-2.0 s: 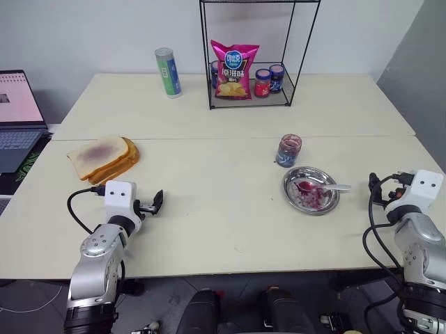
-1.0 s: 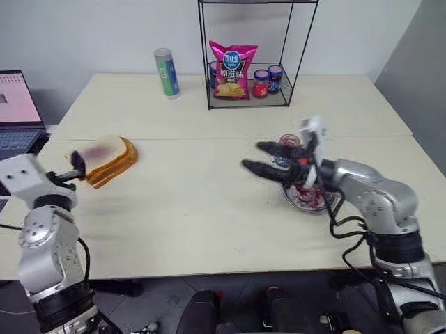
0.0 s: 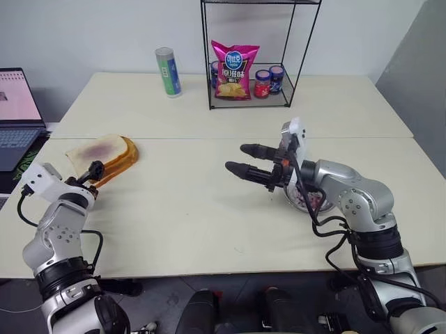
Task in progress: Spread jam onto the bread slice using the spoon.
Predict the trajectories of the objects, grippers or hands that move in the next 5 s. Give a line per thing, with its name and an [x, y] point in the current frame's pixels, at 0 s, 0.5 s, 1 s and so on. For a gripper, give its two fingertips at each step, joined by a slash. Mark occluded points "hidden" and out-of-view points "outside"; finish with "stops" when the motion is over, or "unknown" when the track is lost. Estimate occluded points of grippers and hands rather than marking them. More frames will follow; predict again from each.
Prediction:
white bread slice: [98, 157] [98, 155] [138, 164] [187, 175] [229, 191] [224, 192] stops
left gripper: [100, 162]/[93, 180] [86, 164]/[85, 174] [124, 169]/[124, 174] [175, 174]/[174, 178] [210, 190]/[209, 193] [200, 181]/[199, 184] [199, 175]/[202, 178] [189, 166]/[203, 180] [211, 159]/[227, 184] [253, 163]/[266, 196] [257, 165]/[270, 198]
right gripper: [225, 164]/[240, 148] [229, 156]/[246, 141] [242, 157]/[258, 142] [257, 160]/[271, 144] [268, 164]/[282, 148] [268, 163]/[284, 148] [270, 164]/[286, 150] [294, 171]/[312, 161] [334, 187]/[346, 181] [349, 192]/[347, 182] [345, 186]/[343, 171]

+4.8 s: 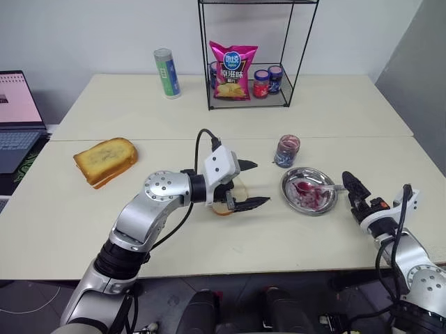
metal spoon: [321, 187] [319, 187] [321, 183] [326, 177] [330, 164] [316, 152] [303, 141] [293, 138] [290, 141] [295, 137] [300, 132]
left gripper: [258, 165]/[270, 198] [256, 164]/[269, 197] [253, 162]/[266, 195] [249, 159]/[262, 191] [243, 154]/[258, 184] [238, 145]/[255, 175] [234, 137]/[252, 166] [231, 132]/[250, 160] stops
right gripper: [346, 186]/[344, 173] [344, 185]/[340, 169] [344, 181]/[341, 165] [349, 172]/[346, 160] [353, 154]/[352, 145] [332, 140]/[330, 133] [310, 126]/[308, 121] [294, 122]/[292, 117] [292, 128]/[290, 123] [303, 124]/[302, 117] [314, 119]/[312, 111]

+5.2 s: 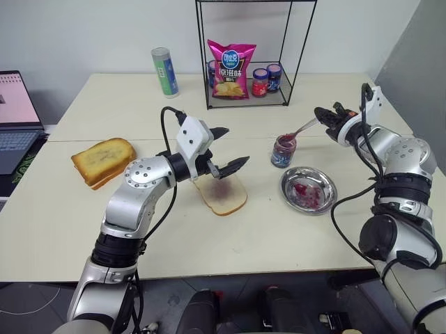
metal spoon: [301, 129] [303, 126] [310, 119] [245, 130] [230, 152] [221, 166] [220, 172] [220, 177] [224, 180] [227, 182] [234, 182]
left gripper: [229, 129]/[249, 157] [229, 129]/[249, 157] [230, 126]/[249, 154] [183, 157]/[205, 180] [176, 181]/[201, 201] [171, 196]/[198, 213] [166, 199]/[193, 215] [162, 200]/[189, 215] [163, 198]/[189, 213] [163, 195]/[189, 212] [164, 194]/[190, 210]
right gripper: [318, 117]/[316, 109] [323, 114]/[322, 106] [334, 111]/[333, 102] [263, 111]/[259, 102] [237, 133]/[234, 126] [222, 147]/[220, 141] [226, 154]/[224, 148] [231, 161]/[229, 155] [236, 165]/[234, 158] [240, 168]/[238, 162] [248, 169]/[246, 162]

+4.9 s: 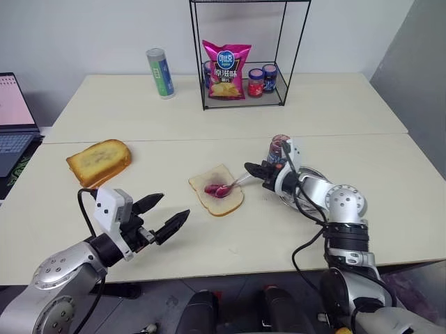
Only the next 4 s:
metal spoon: [234, 184] [236, 173] [232, 189] [237, 172] [287, 165] [324, 176] [325, 183] [321, 185] [318, 185]
left gripper: [164, 194]/[190, 210] [166, 193]/[192, 209] [166, 195]/[192, 211] [172, 190]/[196, 208] [223, 175]/[240, 204] [255, 176]/[264, 208] [259, 179]/[268, 211] [249, 173]/[258, 205] [222, 159]/[235, 188]
right gripper: [247, 170]/[245, 164] [252, 161]/[249, 154] [245, 175]/[243, 168] [255, 159]/[252, 152] [309, 154]/[306, 145] [344, 168]/[342, 160] [352, 174]/[349, 164] [364, 164]/[361, 154] [369, 159]/[367, 150]

